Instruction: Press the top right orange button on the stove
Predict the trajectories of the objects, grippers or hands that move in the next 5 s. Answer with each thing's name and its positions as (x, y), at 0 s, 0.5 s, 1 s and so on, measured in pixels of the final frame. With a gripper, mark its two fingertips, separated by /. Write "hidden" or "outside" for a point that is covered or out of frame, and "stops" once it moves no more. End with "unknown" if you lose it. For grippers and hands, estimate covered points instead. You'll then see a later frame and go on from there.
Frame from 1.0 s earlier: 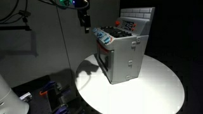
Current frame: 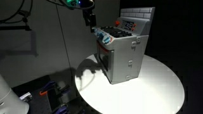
black two-finger gripper: (93, 32)/(88, 26) (106, 29)/(100, 24) (120, 25)/(114, 22) (129, 24)/(122, 22) (133, 25)/(126, 23) (136, 26)/(129, 24) (139, 27)/(132, 25) (140, 27)/(133, 25) (138, 26)/(131, 24) (129, 22)/(122, 21) (116, 18)/(108, 18)

